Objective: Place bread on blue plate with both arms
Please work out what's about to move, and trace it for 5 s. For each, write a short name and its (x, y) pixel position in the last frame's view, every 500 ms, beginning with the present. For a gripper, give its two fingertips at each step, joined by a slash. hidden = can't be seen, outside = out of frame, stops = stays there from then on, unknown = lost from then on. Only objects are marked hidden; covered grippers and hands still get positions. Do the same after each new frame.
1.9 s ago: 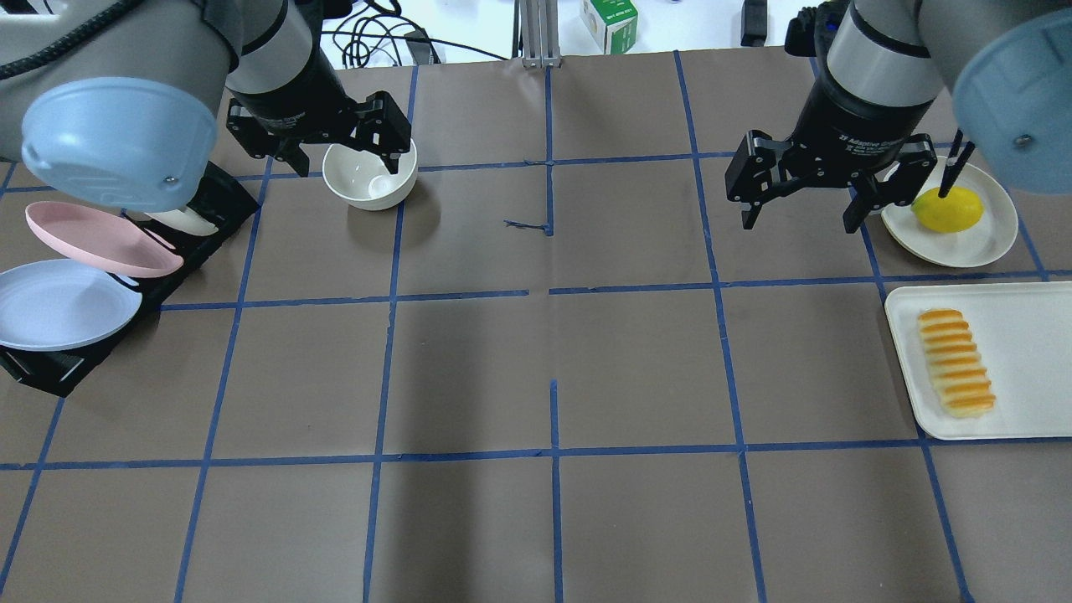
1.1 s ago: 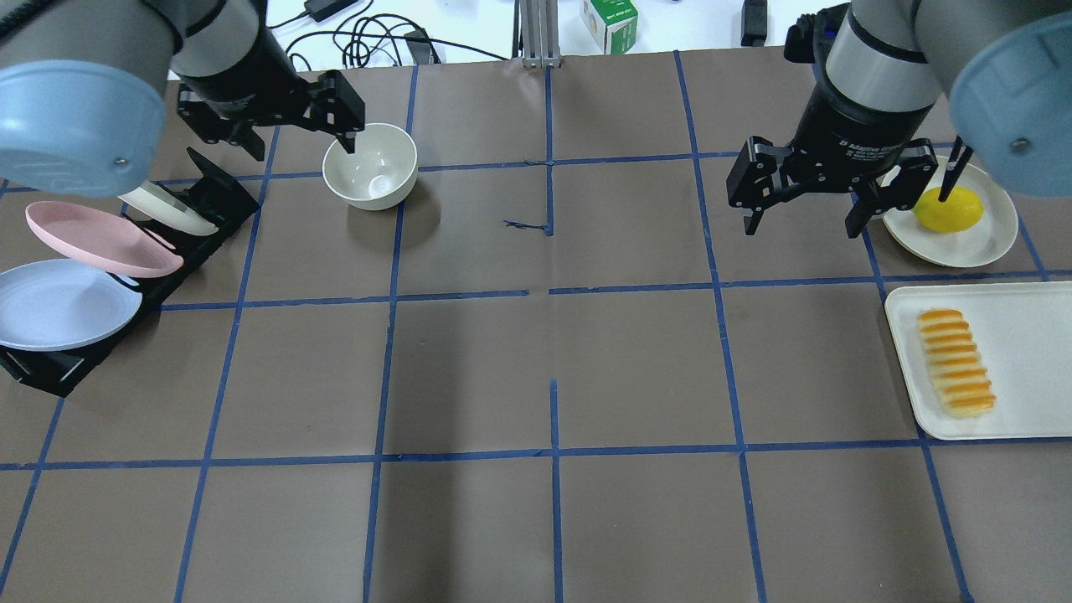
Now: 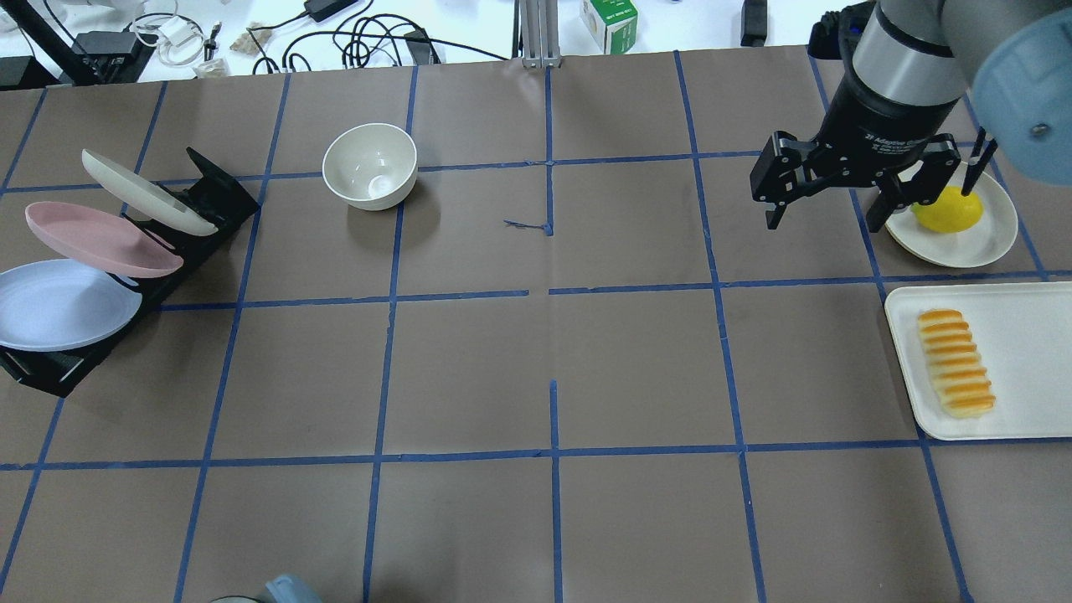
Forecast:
blue plate: (60, 305) (60, 305) (60, 305) (56, 305) (33, 320) (39, 350) (168, 324) (334, 278) (485, 282) (543, 284) (549, 286)
striped yellow bread: (956, 362) (956, 362) (956, 362) (956, 362) (956, 362) (956, 362) (956, 362) (960, 363) (972, 368) (935, 343) (869, 300)
robot's left gripper: outside outside outside outside outside outside (79, 333)/(79, 333) (281, 266)/(281, 266) (455, 285)/(455, 285) (495, 303)/(495, 303) (432, 286)/(468, 271)
robot's right gripper: (773, 223)/(866, 226) (878, 221)/(966, 218) (944, 259)/(1018, 255) (944, 277)/(1010, 274) (929, 295)/(991, 294) (917, 324)/(978, 323) (926, 341)/(989, 339) (924, 344)/(982, 343) (942, 349)/(965, 349) (959, 325)/(977, 326) (934, 271)/(945, 272)

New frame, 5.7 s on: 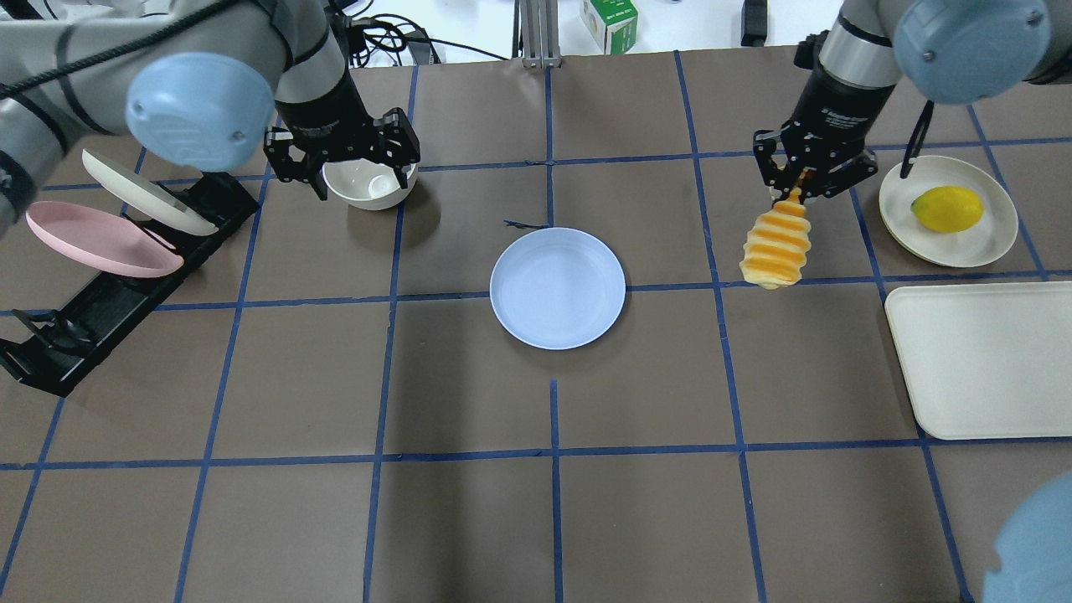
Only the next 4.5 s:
striped yellow bread: (777, 240) (648, 252) (568, 273) (566, 276) stops
robot's left gripper: (328, 195)/(401, 184) (287, 183)/(371, 172) (272, 192)/(360, 181) (263, 191)/(353, 180) (256, 188)/(348, 176) stops
robot's right gripper: (773, 214)/(784, 216) (651, 224)/(661, 227) (572, 245)/(581, 247) (557, 260)/(566, 261) (551, 268)/(559, 269) (533, 258)/(577, 260) (542, 226)/(604, 231) (665, 188)/(736, 192) (752, 195)/(840, 197) (759, 219)/(851, 220)

